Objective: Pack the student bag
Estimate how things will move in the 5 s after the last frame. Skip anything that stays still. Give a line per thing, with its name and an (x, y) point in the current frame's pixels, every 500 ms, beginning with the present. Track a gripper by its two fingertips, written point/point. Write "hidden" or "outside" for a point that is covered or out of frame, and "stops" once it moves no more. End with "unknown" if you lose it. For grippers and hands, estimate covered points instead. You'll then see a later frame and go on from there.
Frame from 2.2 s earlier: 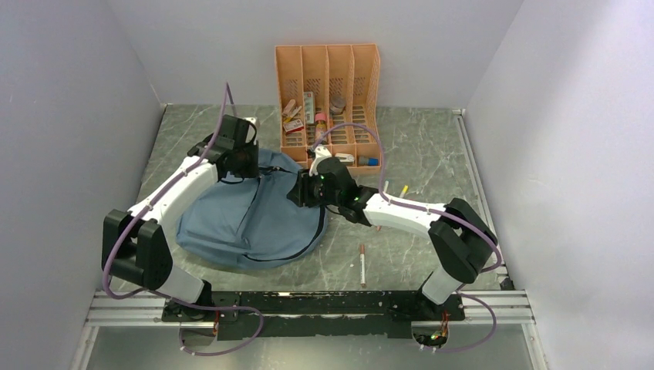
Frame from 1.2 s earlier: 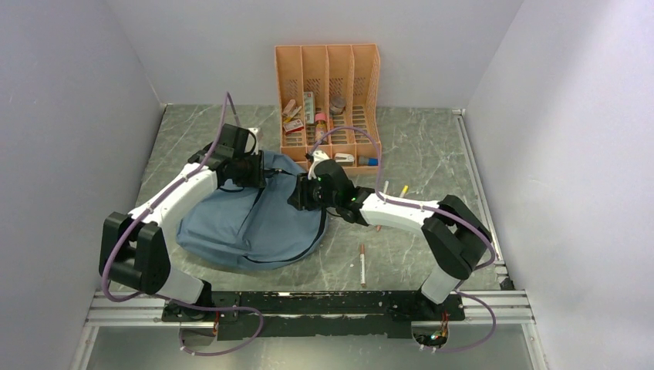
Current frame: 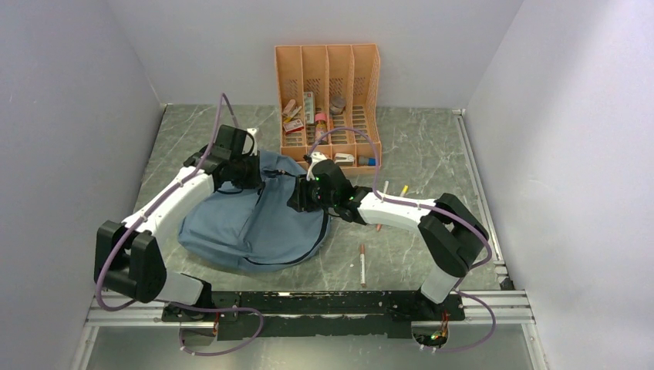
robot's left gripper: (263, 185)/(263, 185) (261, 191)/(261, 191) (258, 196)/(258, 196) (255, 199)/(255, 199) (252, 203)/(252, 203) (248, 206)/(248, 206) (241, 218)/(241, 218) (233, 234)/(233, 234) (225, 212)/(240, 210) (224, 196)/(238, 193) (215, 193)/(230, 189)
robot's right gripper: (288, 203)/(296, 201) (287, 202)/(298, 199) (276, 196)/(285, 186) (266, 202)/(266, 183) (267, 194)/(264, 179) (266, 180)/(266, 179) (267, 170)/(267, 170) (267, 168)/(267, 167) (273, 169)/(276, 160) (274, 158)/(284, 157) (250, 193)/(273, 196)

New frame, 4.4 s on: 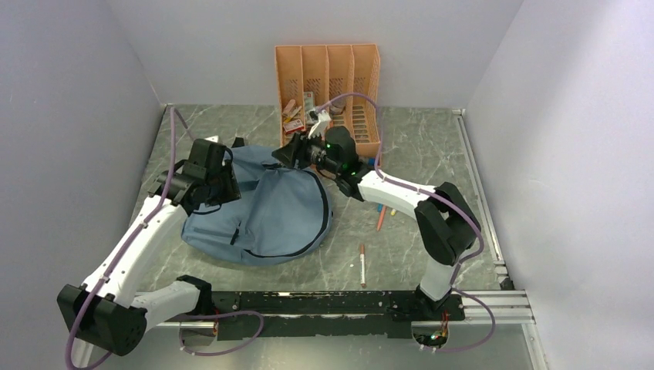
robot's left gripper: (226, 197)/(239, 194) (215, 192)/(230, 188) (218, 192)/(232, 188) (242, 196)/(254, 195) (248, 208)/(261, 209) (245, 210)/(258, 212) (242, 208)/(242, 208) (240, 183)/(241, 183) (244, 195)/(262, 198) (245, 201)/(261, 205) (248, 199)/(248, 199)
robot's right gripper: (273, 154)/(283, 151) (252, 193)/(274, 195) (267, 201)/(278, 202) (274, 207)/(275, 207) stops

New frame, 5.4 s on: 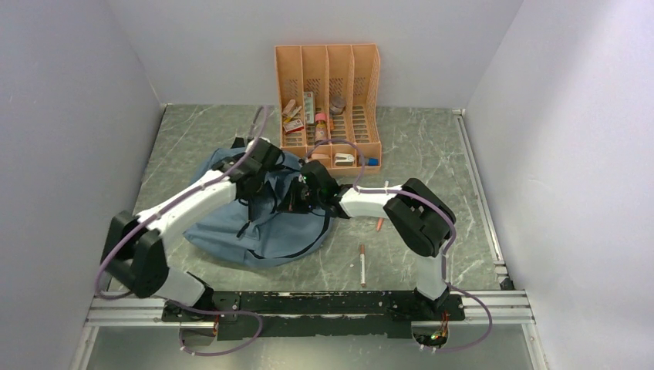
black highlighter with pink cap: hidden hidden hidden (419, 216) (417, 216) (411, 217) (409, 216) (410, 216) (399, 196) (317, 185) (268, 188)
robot's left gripper: (248, 189)/(248, 189) (238, 176)/(239, 176) stops
robot's right gripper: (279, 209)/(280, 209) (289, 193)/(297, 193) (366, 186)/(381, 191) (403, 201)/(428, 208) (407, 206)/(429, 213) (405, 210)/(417, 214) (401, 217)/(413, 222) (405, 214)/(417, 218) (408, 205)/(414, 207) (309, 177)/(316, 177) (264, 189)/(269, 191)

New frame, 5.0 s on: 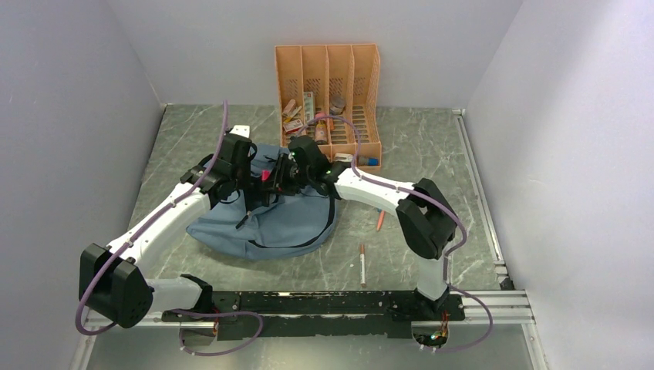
white pen with brown cap: (363, 265) (363, 265) (363, 265) (363, 265) (363, 265) (363, 265) (363, 265) (363, 265) (362, 265) (359, 264) (341, 249)
robot's right gripper: (262, 189)/(268, 191) (254, 199)/(260, 201) (247, 184)/(253, 187) (234, 196)/(245, 199) (248, 196)/(259, 197) (294, 180)/(309, 180) (351, 218)/(368, 221) (358, 256)/(373, 259) (358, 263)/(368, 265) (358, 265)/(363, 266) (361, 244)/(364, 244)

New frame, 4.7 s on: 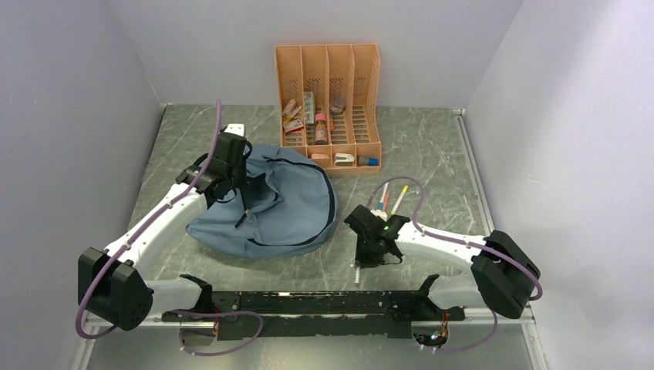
white pen with brown cap: (358, 264) (325, 236) (293, 208) (267, 194) (253, 193) (251, 197) (251, 204) (247, 189) hidden hidden (247, 188)
robot's right gripper: (358, 264)/(361, 265) (347, 216)/(350, 217) (293, 198)/(295, 199) (261, 190)/(263, 191) (252, 195)/(254, 196) (250, 197)/(252, 198) (251, 206)/(253, 207) (246, 182)/(248, 183) (240, 184)/(244, 185) (249, 185)/(255, 186) (313, 159)/(320, 161)

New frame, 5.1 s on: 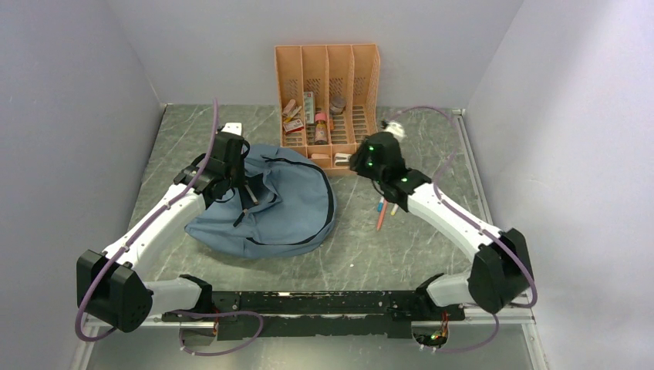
white pen with yellow cap: (400, 200) (400, 200) (400, 200) (400, 198) (400, 187) (368, 172) (298, 181) (260, 194) (253, 192) (247, 187) (247, 187)
robot's right gripper: (349, 159)/(357, 161) (401, 186)/(408, 190) (399, 194)/(407, 198) (397, 196)/(404, 200) (401, 196)/(404, 197) (365, 167)/(367, 168) (288, 173)/(290, 173) (260, 196)/(262, 196) (250, 191)/(252, 191) (243, 180)/(245, 180) (237, 187)/(243, 188)

